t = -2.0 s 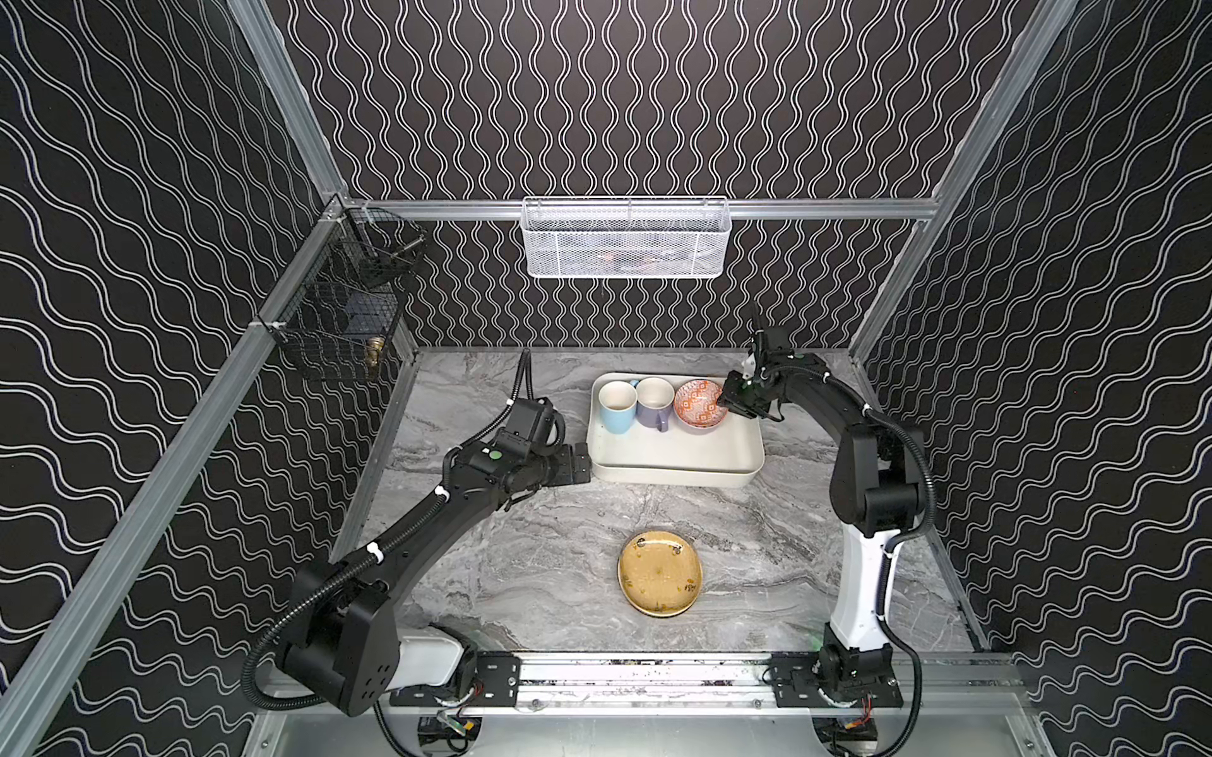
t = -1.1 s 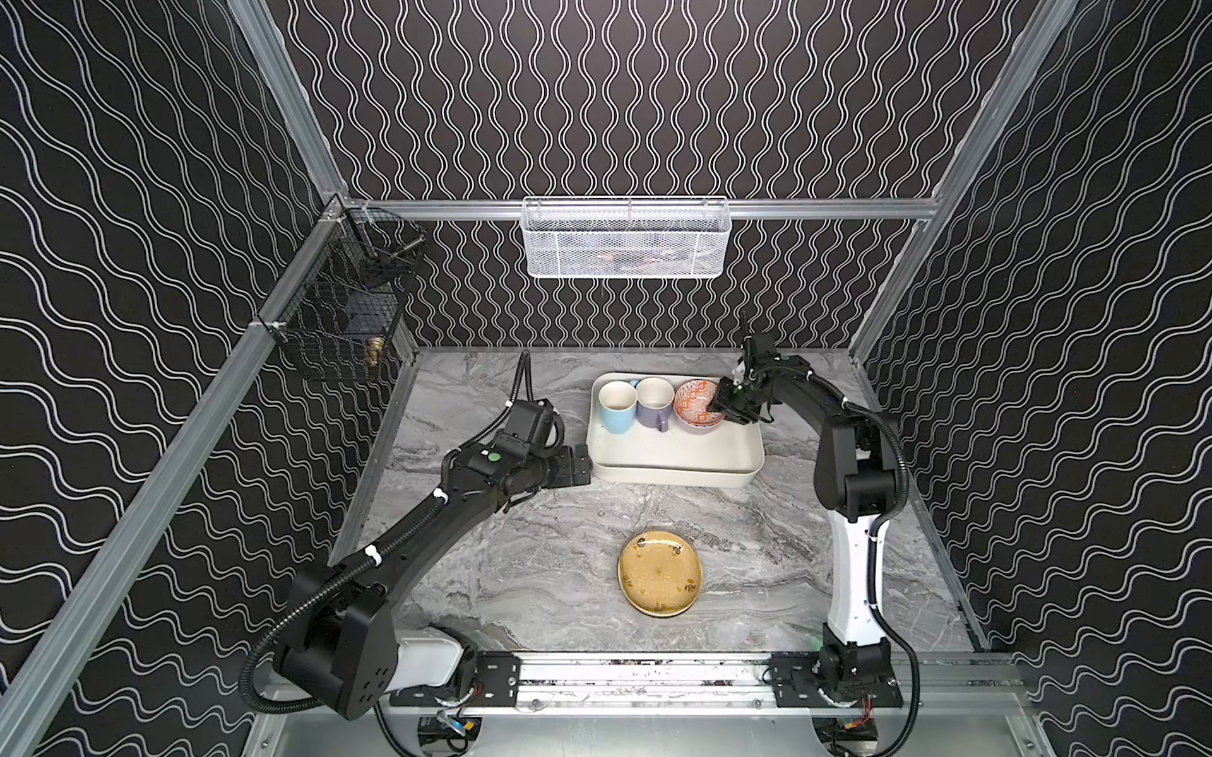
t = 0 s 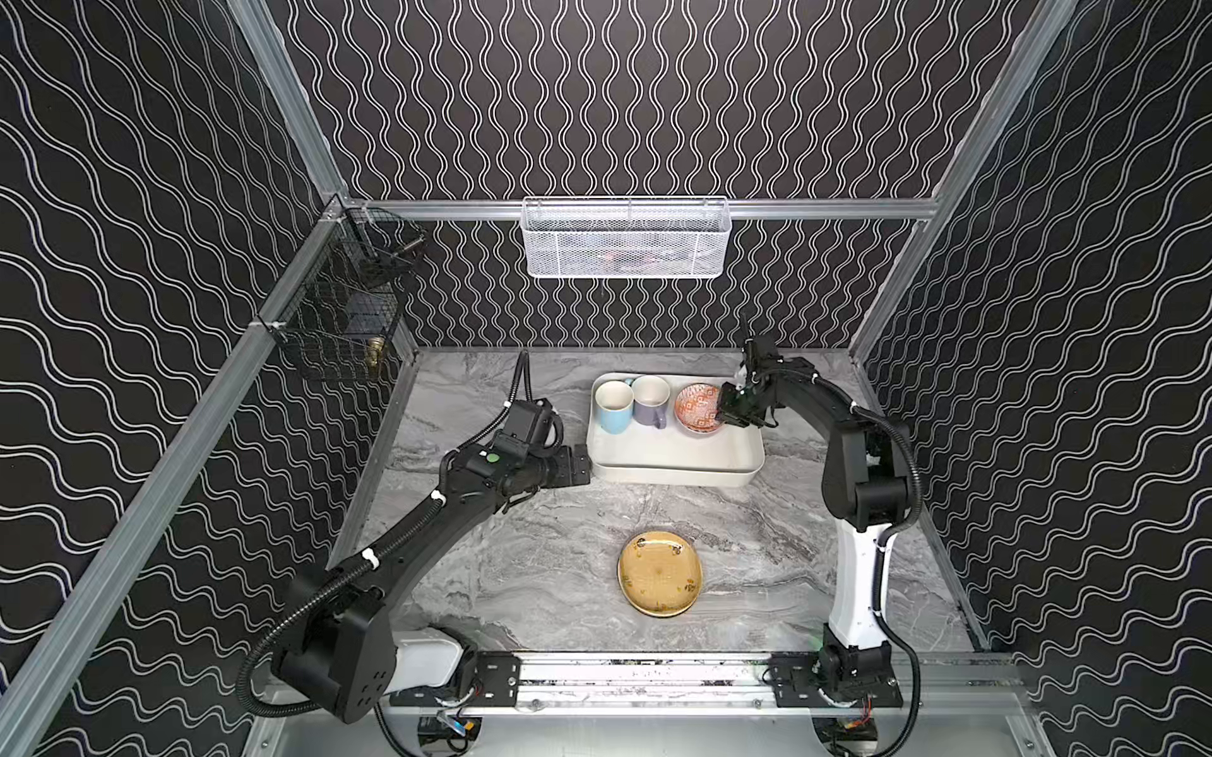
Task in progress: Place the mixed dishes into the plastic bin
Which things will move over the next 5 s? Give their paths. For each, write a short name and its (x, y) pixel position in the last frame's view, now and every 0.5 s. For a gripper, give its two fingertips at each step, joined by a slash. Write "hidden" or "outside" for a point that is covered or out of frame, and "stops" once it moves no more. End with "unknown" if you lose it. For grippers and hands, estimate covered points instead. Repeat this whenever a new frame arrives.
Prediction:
red patterned bowl: (699, 409) (690, 426) (667, 439) (642, 444) (628, 446) stops
left gripper: (591, 458)/(591, 477) (590, 458)/(590, 477) (588, 459)/(588, 478) (587, 460)/(587, 479) (587, 461)/(587, 480) (591, 470)/(591, 489) (606, 510)/(606, 529) (613, 540)/(612, 560) (624, 562)/(622, 582) (634, 565)/(632, 586) (642, 566)/(640, 587)
right gripper: (716, 411)/(722, 418) (709, 426)/(715, 434) (686, 437)/(691, 445) (660, 441)/(666, 449) (648, 437)/(654, 445) (660, 446)/(664, 455) (694, 504)/(696, 513) (696, 533)/(698, 543) (697, 551)/(699, 560) stops

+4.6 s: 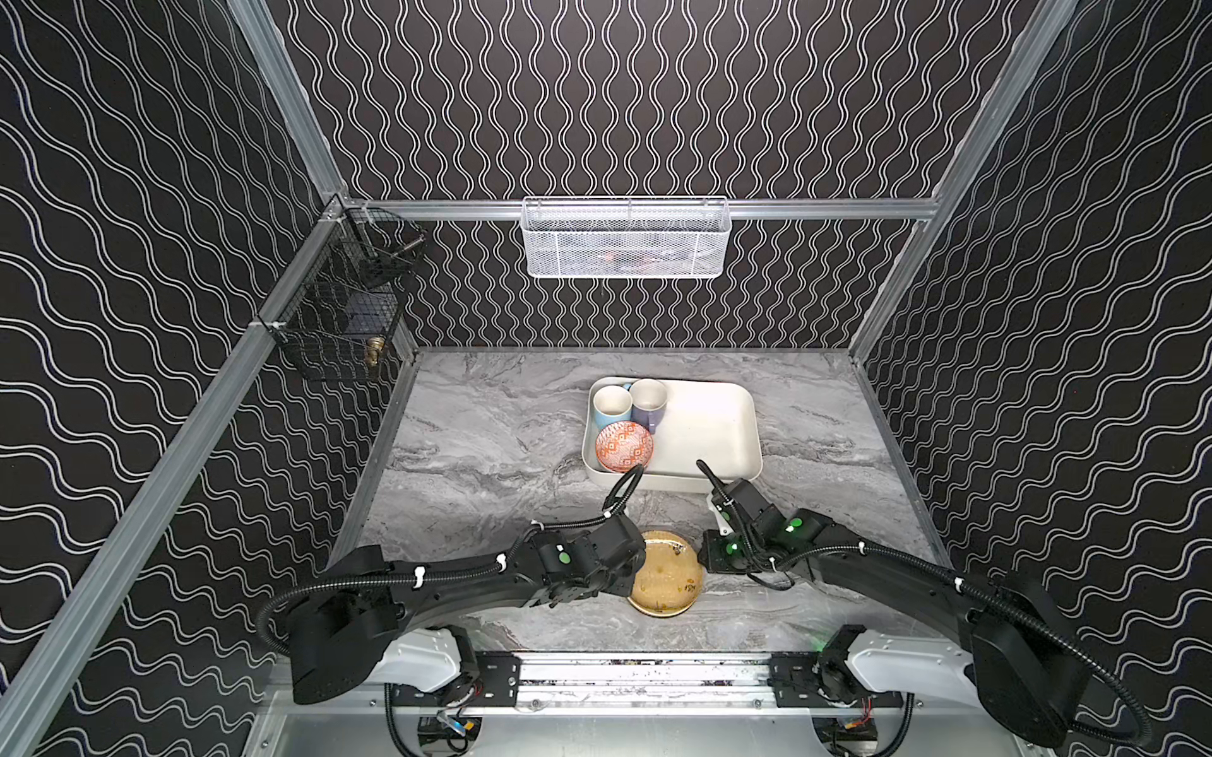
translucent amber plate: (661, 570) (669, 570) (673, 569) (681, 548) (706, 479) (704, 454) (701, 442) stops
left gripper: (636, 566)/(634, 587) (643, 566)/(641, 587) (647, 564)/(645, 585) (646, 550)/(644, 570) (629, 519)/(627, 539) (610, 500)/(610, 521) (602, 491)/(602, 511) (615, 515)/(613, 535) (622, 565)/(619, 586) (634, 577)/(631, 598) (641, 577)/(639, 597)
right gripper: (701, 553)/(701, 560) (705, 555)/(707, 560) (709, 553)/(709, 557) (718, 536)/(718, 540) (741, 478)/(741, 482) (732, 446)/(732, 450) (730, 424)/(731, 430) (717, 447)/(719, 456) (709, 525)/(710, 534) (710, 544)/(712, 554) (710, 545)/(712, 555)

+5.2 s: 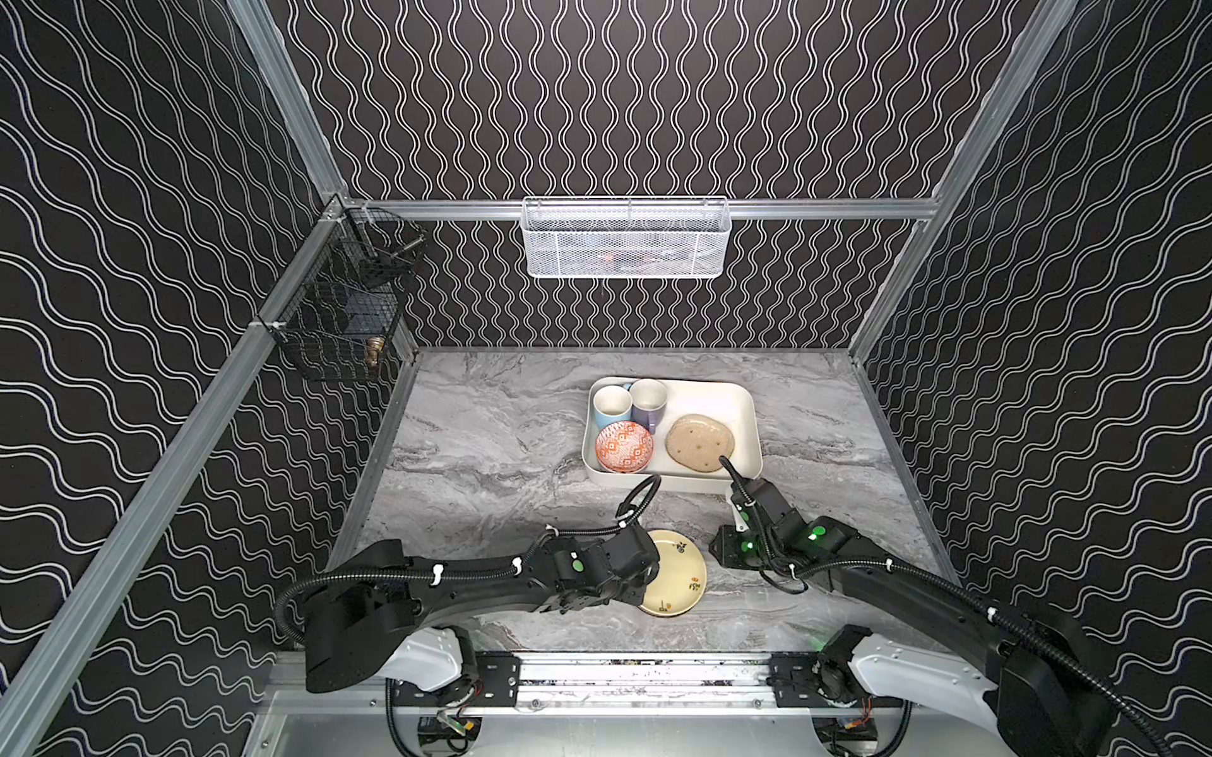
cream floral plate: (665, 572) (666, 572) (670, 572) (674, 570) (675, 567) (678, 560) (681, 541) (706, 482) (709, 441) (702, 433) (698, 438)
left gripper: (644, 577)/(642, 596) (644, 575)/(643, 596) (648, 575)/(646, 596) (651, 575)/(648, 596) (652, 573)/(648, 593) (653, 568)/(649, 589) (640, 554)/(636, 575) (628, 522)/(625, 544) (617, 505)/(617, 526) stops
right gripper: (710, 545)/(712, 555) (710, 545)/(712, 555) (710, 545)/(712, 555) (703, 556)/(705, 562) (708, 555)/(708, 559) (714, 547)/(714, 551) (717, 531)/(717, 535) (740, 479)/(740, 483) (742, 439)/(742, 442) (735, 425)/(736, 430) (733, 424)/(735, 431)

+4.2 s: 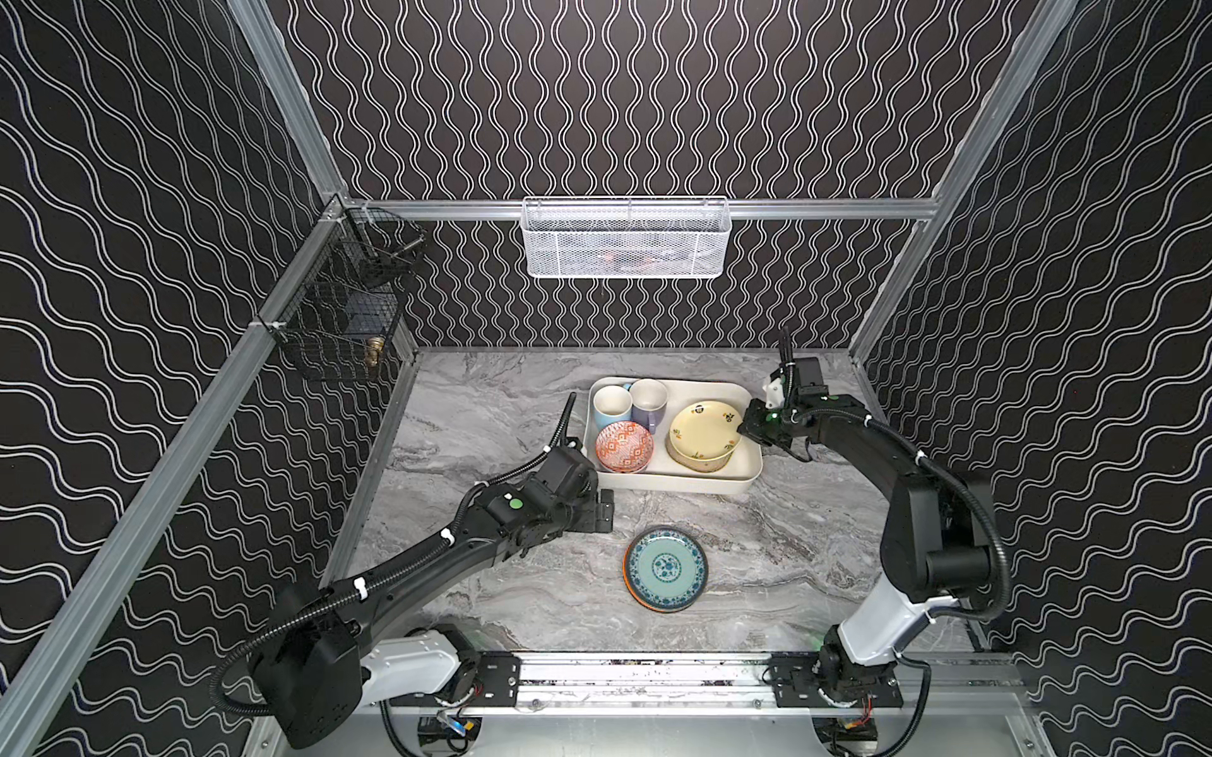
teal patterned plate: (667, 568) (667, 568) (667, 568) (667, 568) (667, 568) (669, 568) (669, 568) (670, 560) (676, 538) (696, 492) (715, 433)
left gripper: (614, 502)/(614, 522) (614, 502)/(613, 522) (614, 502)/(612, 522) (620, 533)/(616, 554) (627, 573)/(623, 594) (634, 587)/(631, 607) (636, 587)/(633, 607) (640, 583)/(636, 604) (639, 568)/(635, 588) (635, 534)/(632, 556) (627, 490)/(625, 512)
right gripper: (737, 426)/(737, 430) (734, 425)/(736, 430) (731, 424)/(735, 431) (713, 486)/(717, 494) (708, 538)/(710, 545) (706, 553)/(708, 560) (701, 558)/(701, 562) (706, 555)/(706, 558) (712, 534)/(712, 538) (732, 493)/(732, 497) (750, 435)/(750, 438)

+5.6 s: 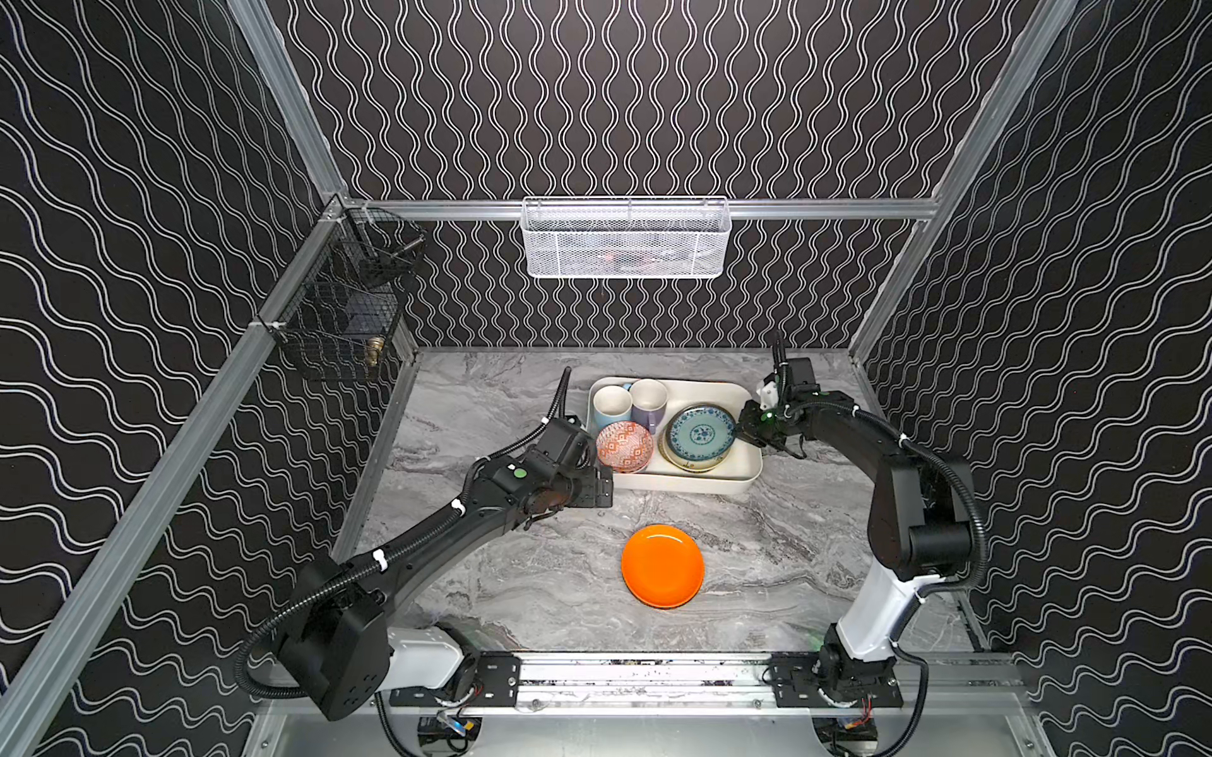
left gripper: (614, 479)/(614, 500) (614, 477)/(614, 498) (614, 477)/(614, 498) (612, 477)/(612, 498) (612, 477)/(612, 498) (610, 477)/(610, 498) (610, 477)/(610, 498) (610, 477)/(610, 498) (610, 477)/(610, 498) (608, 477)/(608, 498) (615, 536)/(612, 556)
right gripper: (733, 428)/(733, 431) (729, 431)/(729, 435) (733, 431)/(735, 439) (730, 428)/(732, 436) (726, 429)/(728, 437) (725, 425)/(729, 433) (700, 403)/(703, 410) (676, 396)/(680, 403) (672, 397)/(676, 405) (686, 382)/(687, 392) (699, 498)/(703, 507)

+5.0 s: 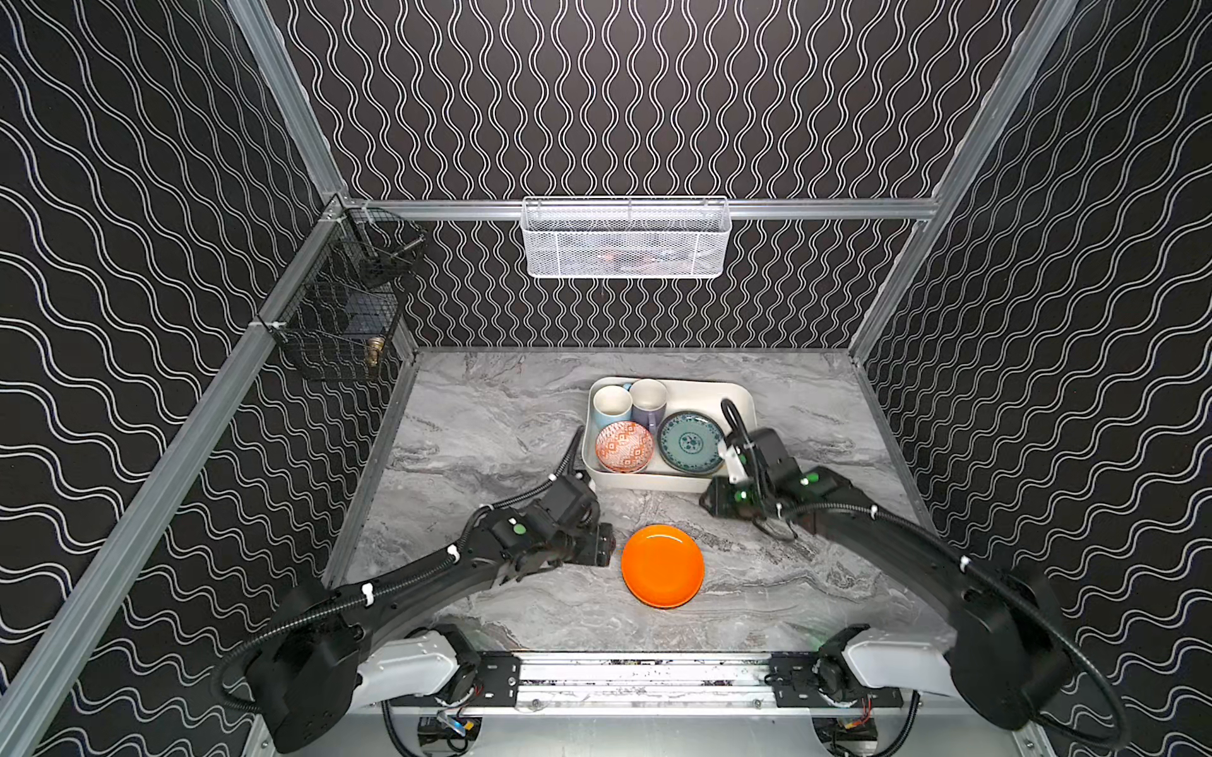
orange plate: (663, 566) (663, 566) (663, 566) (663, 566) (666, 566) (667, 566) (667, 564) (667, 562) (665, 553) (695, 488) (702, 437)
left gripper: (615, 536)/(612, 556) (623, 543)/(620, 564) (631, 551)/(628, 572) (638, 558)/(636, 579) (649, 562)/(647, 583) (659, 564)/(656, 585) (662, 561)/(658, 583) (661, 557)/(658, 579) (640, 543)/(638, 566) (610, 521)/(608, 544) (600, 506)/(599, 527)
right gripper: (699, 498)/(703, 507) (699, 518)/(703, 527) (700, 538)/(704, 546) (701, 558)/(705, 566) (699, 560)/(703, 567) (698, 561)/(700, 567) (698, 561)/(700, 564) (700, 558)/(702, 562) (699, 549)/(701, 553) (730, 491)/(731, 494) (735, 438)/(735, 442)

